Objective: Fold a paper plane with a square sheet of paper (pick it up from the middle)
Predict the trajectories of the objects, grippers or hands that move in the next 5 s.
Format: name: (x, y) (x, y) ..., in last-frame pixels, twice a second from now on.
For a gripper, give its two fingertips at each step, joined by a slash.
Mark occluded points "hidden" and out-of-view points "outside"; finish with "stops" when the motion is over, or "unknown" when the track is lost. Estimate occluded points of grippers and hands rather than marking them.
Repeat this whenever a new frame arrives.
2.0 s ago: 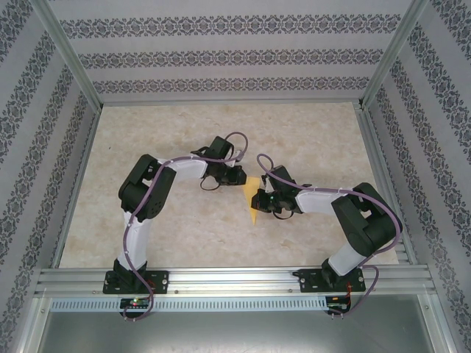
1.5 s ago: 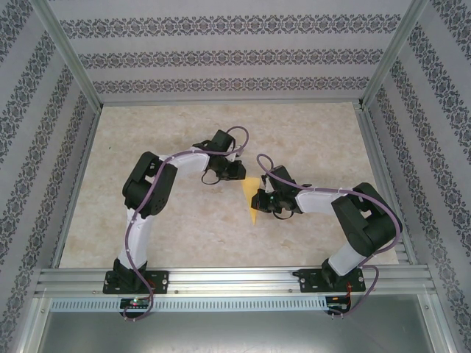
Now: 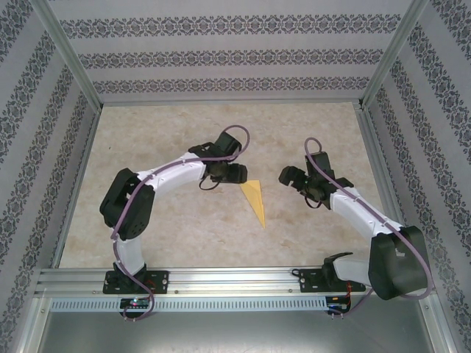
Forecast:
yellow paper plane: (255, 197) (255, 197) (255, 197) (254, 198) (256, 192) (252, 197) (247, 199) (245, 199) (244, 200) (244, 199) (247, 197)
robot's left gripper: (226, 178)/(241, 178) (242, 190)/(259, 190) (247, 194)/(254, 194) (247, 197)/(249, 197) (249, 185)/(249, 185) (241, 195)/(241, 195) (235, 198)/(235, 198) (234, 198)/(234, 197) (233, 198)/(233, 197) (233, 198)/(233, 197) (212, 190)/(226, 185)
robot's right gripper: (283, 177)/(303, 189) (294, 178)/(315, 190) (294, 180)/(316, 192) (294, 180)/(316, 192) (283, 183)/(301, 192) (258, 197)/(268, 201) (242, 196)/(252, 199) (239, 202)/(252, 203) (236, 209)/(248, 210) (239, 211)/(247, 213) (250, 205)/(251, 205)

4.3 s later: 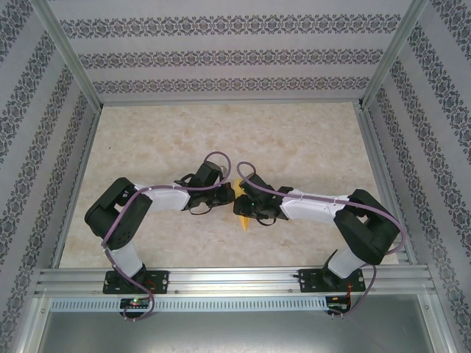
yellow paper plane: (243, 200) (246, 198) (249, 196) (247, 184) (243, 170) (239, 158) stops
robot's left gripper: (233, 198)/(233, 197) (227, 197)/(233, 195) (195, 190)/(214, 183) (187, 194)/(210, 186) (180, 195)/(203, 186) (173, 198)/(196, 188) (173, 197)/(196, 187) (157, 173)/(182, 163) (119, 182)/(145, 172) (131, 170)/(156, 166) (141, 165)/(165, 166)
robot's right gripper: (237, 210)/(247, 212) (246, 209)/(247, 209) (251, 204)/(253, 204) (250, 206)/(253, 206) (247, 196)/(249, 196) (236, 166)/(238, 166) (232, 167)/(237, 167) (242, 135)/(268, 139) (332, 156)/(358, 169) (328, 157)/(354, 165) (319, 153)/(345, 159)

